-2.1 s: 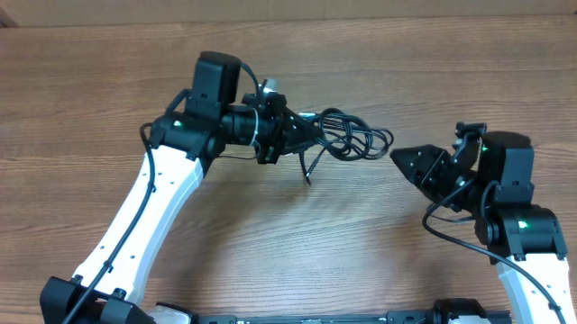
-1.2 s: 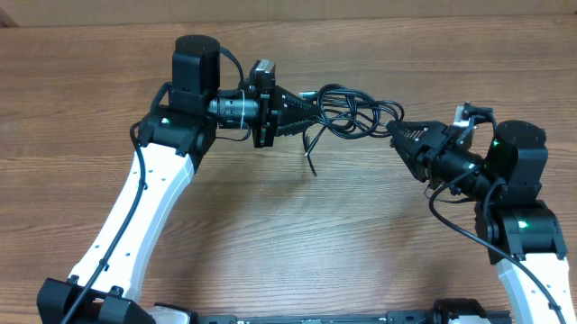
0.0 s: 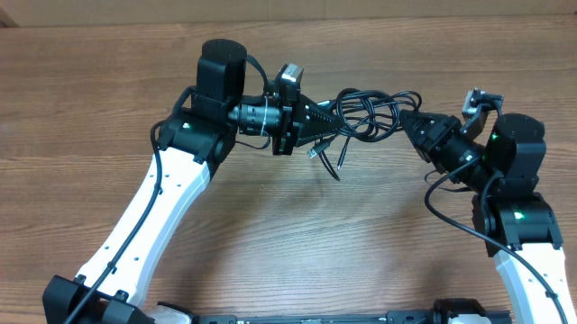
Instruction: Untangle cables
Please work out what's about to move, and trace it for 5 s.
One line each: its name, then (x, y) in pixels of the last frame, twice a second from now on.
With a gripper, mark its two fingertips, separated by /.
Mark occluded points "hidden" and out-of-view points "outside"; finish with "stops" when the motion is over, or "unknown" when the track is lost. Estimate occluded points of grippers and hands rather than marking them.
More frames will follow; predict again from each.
tangled black cable bundle: (366, 119) (362, 137) (373, 147) (361, 162) (352, 168) (347, 169) (343, 168) (342, 164) (346, 156) (360, 161) (370, 173)
robot's left gripper: (343, 125)/(343, 125) (326, 130)/(344, 121) (311, 143)/(342, 148) (330, 146)/(350, 169) (330, 157)/(348, 200) (339, 175)/(342, 185) (336, 173)/(336, 174) (319, 159)/(319, 159) (320, 153)/(320, 154) (346, 162)/(346, 162) (358, 175)/(358, 176)
robot's right gripper: (402, 117)/(402, 117) (403, 122)/(403, 122) (401, 129)/(401, 129) (387, 145)/(387, 145) (374, 152)/(374, 152) (372, 155)/(372, 155) (372, 155)/(372, 155) (370, 155)/(370, 155) (363, 158)/(376, 159) stops

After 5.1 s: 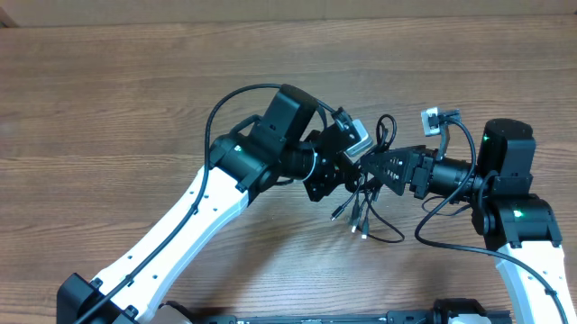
tangled black cable bundle: (371, 176) (371, 176) (373, 176) (374, 175) (374, 175) (367, 174) (344, 164) (367, 174) (376, 178) (384, 179) (388, 181)
robot's left gripper: (359, 176)/(359, 176) (360, 176)/(360, 177) (361, 178)/(361, 178) (365, 176)/(365, 176) (365, 177)/(365, 178) (356, 173)/(356, 173) (331, 161)/(331, 161) (356, 173)/(356, 174) (366, 179)/(366, 180) (374, 180)/(374, 180) (382, 186)/(382, 186)
robot's right gripper: (363, 162)/(375, 156) (367, 160)/(372, 157) (366, 162)/(373, 155) (366, 164)/(370, 158) (370, 162)/(370, 162) (369, 163)/(369, 163) (380, 165)/(380, 165) (376, 177)/(387, 155) (376, 182)/(386, 154) (377, 188)/(383, 158) (377, 187)/(383, 158)

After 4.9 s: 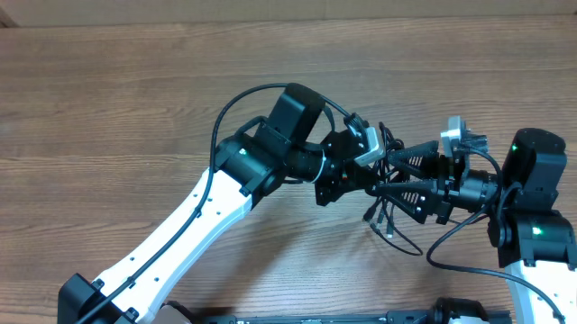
tangled black cable bundle: (388, 180) (391, 183) (389, 180) (387, 177) (378, 177) (366, 178) (362, 176) (358, 172) (355, 165) (348, 163) (333, 155)
robot's left gripper: (380, 184)/(380, 185) (385, 186)/(385, 187) (390, 188)/(390, 189) (390, 186)/(390, 187) (378, 175)/(379, 175) (356, 157)/(356, 157) (343, 159)/(343, 160) (333, 163)/(333, 163) (329, 161)/(330, 161) (324, 156)/(324, 156) (314, 149)/(314, 150)
robot's right gripper: (377, 187)/(383, 158) (379, 180)/(383, 160) (380, 167)/(382, 159) (380, 165)/(381, 163) (381, 162)/(381, 162) (380, 163)/(380, 163) (379, 165)/(379, 165) (381, 155)/(381, 155) (384, 150)/(384, 150) (388, 152)/(387, 152) (388, 152)/(387, 152)

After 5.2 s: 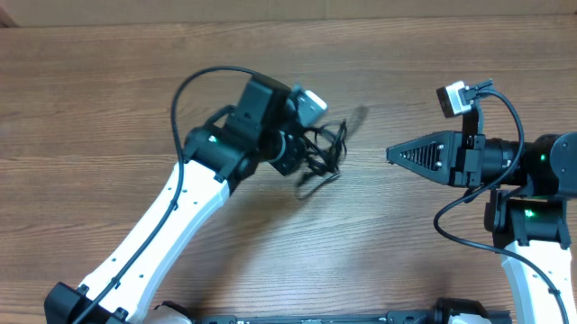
tangled black cable bundle: (326, 151) (304, 126) (322, 124) (339, 125) (347, 128) (357, 131) (351, 134) (345, 140) (339, 147) (325, 132) (312, 117)
robot's left gripper: (298, 137)/(298, 138) (289, 119)/(289, 119) (317, 124)/(317, 124) (329, 125)/(329, 125) (340, 127)/(340, 127) (348, 131)/(348, 131) (324, 127)/(324, 127) (316, 131)/(316, 131) (312, 124)/(312, 124) (296, 95)/(297, 95) (266, 77)/(267, 77)
robot's right gripper: (388, 153)/(387, 153) (389, 154)/(386, 151) (384, 132)/(376, 134) (378, 116)/(375, 118) (377, 107)/(385, 105) (380, 108)/(380, 108) (378, 118)/(378, 118) (389, 137)/(389, 137) (394, 158)/(394, 158) stops

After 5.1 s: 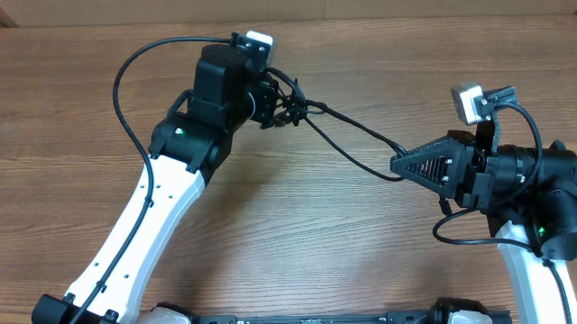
tangled black cable bundle: (309, 114) (293, 110) (283, 114) (291, 114) (301, 109) (291, 96) (291, 92) (312, 107) (329, 119) (340, 132) (350, 143)
robot's left gripper: (263, 76)/(263, 76) (257, 75)/(257, 75) (265, 86)/(265, 86) (252, 98)/(252, 98) (271, 102)/(271, 102) (266, 100)/(266, 100) (263, 101)/(263, 100) (292, 113)/(292, 113) (308, 121)/(308, 121) (330, 135)/(330, 135) (335, 142)/(335, 142)
robot's right gripper: (394, 160)/(394, 160) (394, 161)/(393, 159) (394, 147)/(387, 136) (394, 126)/(382, 126) (395, 72)/(388, 95) (394, 105)/(413, 129) (348, 132)/(377, 132) (329, 150)/(353, 141) (326, 157)/(346, 143) (333, 147)/(354, 136) (350, 129)/(373, 125)

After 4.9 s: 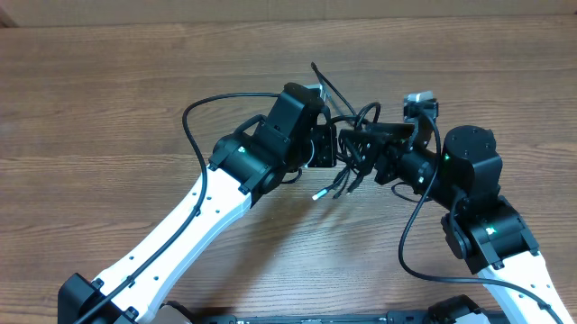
tangled black cable bundle: (350, 144) (353, 142) (356, 139) (361, 135) (372, 133) (384, 136) (389, 137) (392, 136) (394, 137) (374, 142) (348, 148)
robot's left gripper: (333, 142)/(334, 142) (355, 136)/(356, 136) (359, 148)/(359, 149) (354, 153)/(354, 153) (366, 147)/(366, 147) (374, 151)/(374, 151) (378, 154)/(378, 154) (380, 157)/(380, 157) (382, 159)/(382, 159) (353, 150)/(353, 150) (355, 141)/(356, 141)
robot's right gripper: (345, 133)/(366, 126) (366, 124)/(387, 123) (367, 132)/(391, 133) (383, 130)/(403, 138) (374, 136)/(394, 147) (384, 131)/(403, 145) (391, 130)/(400, 137) (396, 131)/(398, 133) (399, 132)/(399, 132) (402, 132)/(403, 132) (391, 125)/(418, 148)

